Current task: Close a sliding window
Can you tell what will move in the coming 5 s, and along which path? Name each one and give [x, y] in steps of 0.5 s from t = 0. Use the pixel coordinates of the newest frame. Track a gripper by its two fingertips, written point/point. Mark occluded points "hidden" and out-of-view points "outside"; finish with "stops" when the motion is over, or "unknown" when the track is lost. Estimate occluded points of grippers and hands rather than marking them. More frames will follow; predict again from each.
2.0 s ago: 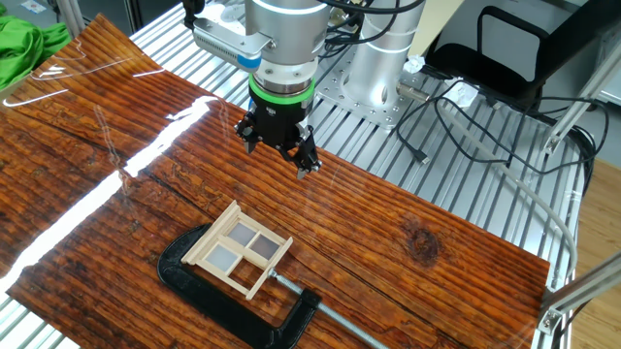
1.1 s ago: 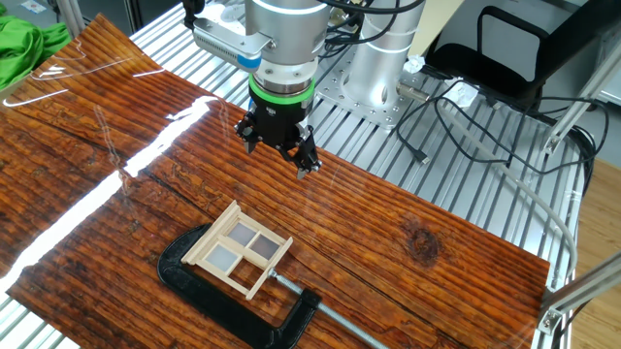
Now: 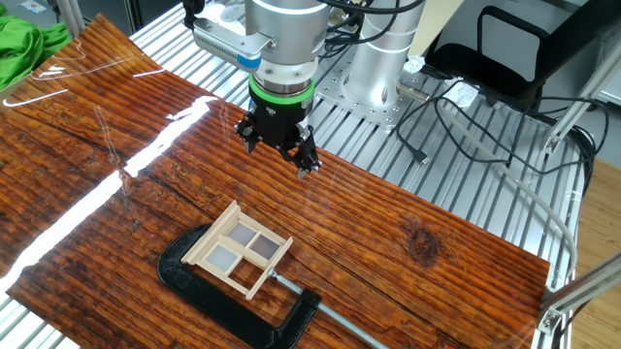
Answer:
robot gripper: [248, 151]/[300, 177] [253, 158]/[294, 179] [267, 170]/[278, 176] [270, 175]/[275, 177] [266, 186]/[269, 188] [259, 198]/[263, 199] [253, 208]/[257, 210] [248, 215]/[252, 217] [242, 222]/[245, 224] [237, 228]/[241, 230] [233, 233]/[237, 235]

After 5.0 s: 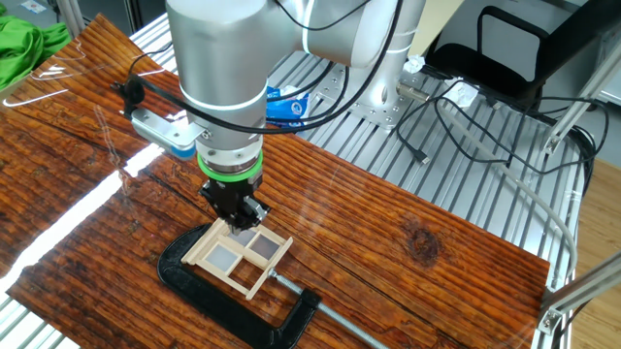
robot gripper: [233, 233]/[237, 235] [233, 232]/[237, 234] [234, 231]/[238, 233] [233, 233]/[236, 235] [232, 233]/[236, 235] [233, 233]/[237, 235] [231, 237]/[235, 238] [228, 244]/[232, 246] [226, 250]/[229, 252] [224, 256]/[228, 258] [223, 259]/[227, 261]

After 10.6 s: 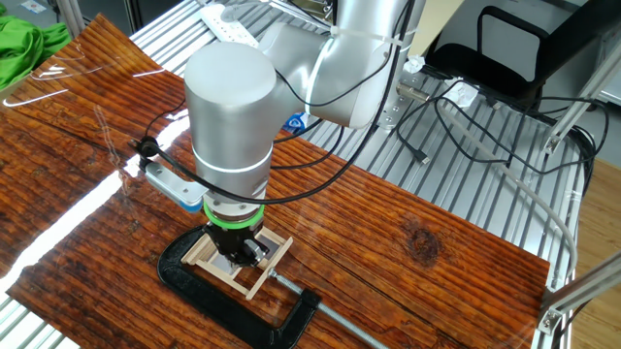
wooden sliding window sash: [230, 263] [233, 265] [236, 267] [238, 268] stops
robot gripper: [232, 268]/[236, 269] [235, 269]/[239, 270] [238, 269]/[242, 271] [240, 270]/[244, 272] [243, 271]/[247, 273] [244, 271]/[248, 273] [244, 271]/[247, 273] [236, 267]/[240, 269] [229, 263]/[233, 265] [227, 261]/[230, 263] [224, 259]/[228, 261]

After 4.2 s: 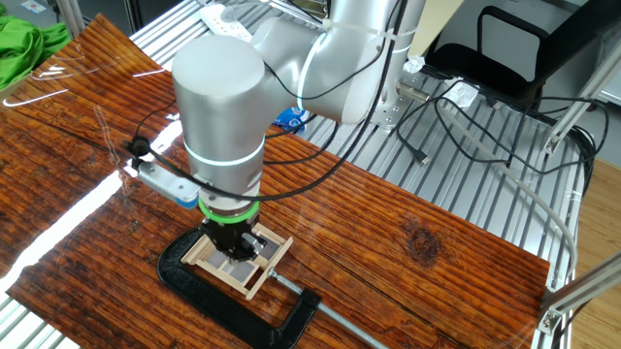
robot gripper: [229, 262]/[233, 264] [225, 260]/[229, 262] [223, 258]/[227, 260] [224, 258]/[228, 260] [224, 259]/[228, 261] [226, 260]/[230, 262] [229, 263]/[233, 264] [232, 265]/[236, 267] [236, 266]/[240, 268] [239, 267]/[243, 269] [243, 269]/[246, 271]

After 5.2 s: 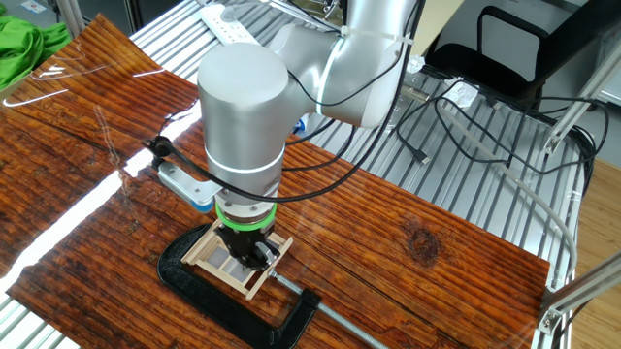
robot gripper: [244, 270]/[247, 272] [245, 270]/[249, 272] [245, 271]/[249, 273] [244, 271]/[248, 273] [240, 268]/[244, 270] [231, 265]/[234, 267] [219, 263]/[223, 264] [214, 260]/[218, 262] stops

